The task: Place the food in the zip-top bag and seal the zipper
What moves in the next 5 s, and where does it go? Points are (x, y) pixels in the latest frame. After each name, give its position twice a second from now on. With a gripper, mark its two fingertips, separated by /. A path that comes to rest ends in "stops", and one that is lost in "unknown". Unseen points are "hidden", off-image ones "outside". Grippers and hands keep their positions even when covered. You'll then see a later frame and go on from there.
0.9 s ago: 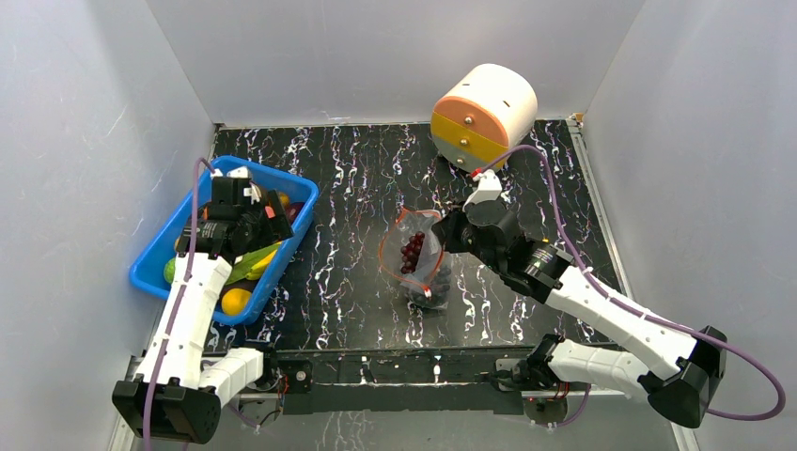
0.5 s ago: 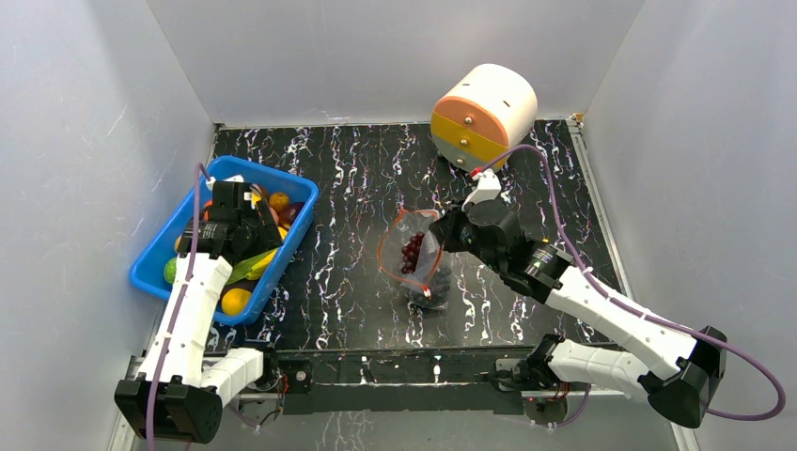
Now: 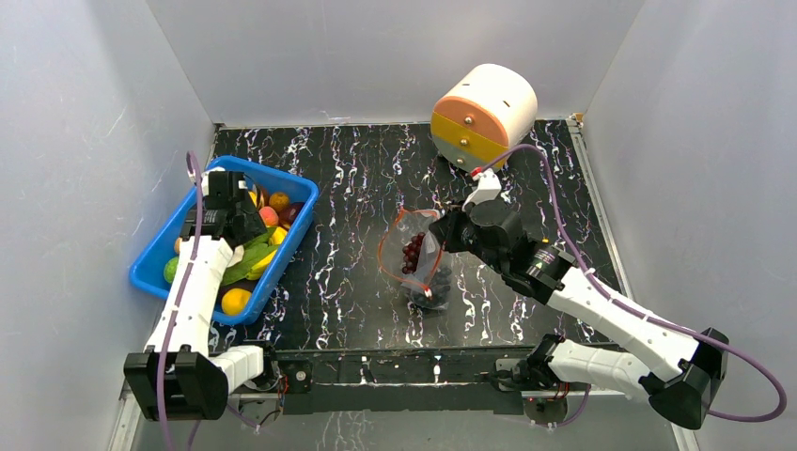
white toy mushroom: (233, 253) (233, 253) (234, 253) (239, 250) (242, 240) (269, 220) (304, 220) (329, 229) (357, 237) (379, 249) (387, 261)
robot's left gripper: (227, 243)/(251, 233) (216, 233)/(234, 224) (223, 242)/(233, 237) (231, 238)/(236, 235) (232, 228)/(237, 225) (267, 207)/(272, 204) (303, 213)/(305, 210) (329, 223)/(330, 220) (362, 229)/(364, 227) (379, 245)/(383, 242) (373, 253)/(388, 245)
robot's right gripper: (432, 225)/(432, 225) (423, 228)/(423, 228) (423, 228)/(423, 228) (424, 228)/(424, 228) (423, 231)/(423, 231) (419, 234)/(419, 234) (408, 231)/(408, 231) (397, 229)/(397, 229) stops

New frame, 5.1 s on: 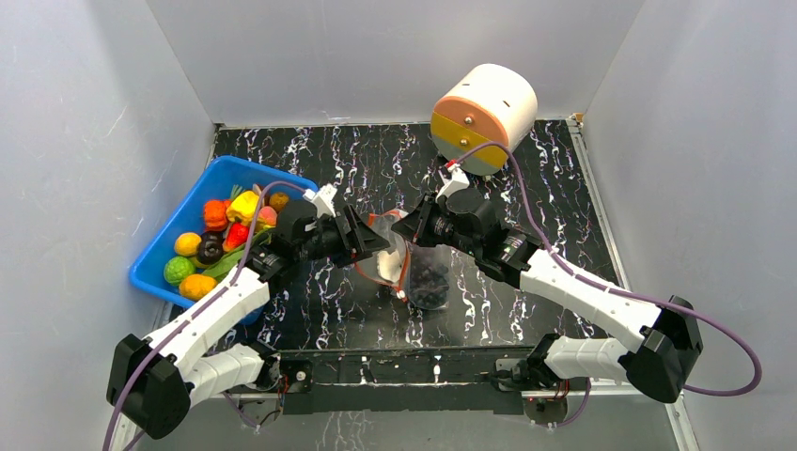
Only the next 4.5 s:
robot's left gripper: (374, 253)/(389, 245) (360, 235)/(380, 229) (307, 215)/(331, 208) (262, 200)/(282, 192) (246, 214)/(262, 205) (250, 231)/(261, 223) (250, 225)/(261, 216) (257, 230)/(262, 226) (252, 225)/(254, 224) (245, 217)/(247, 216)

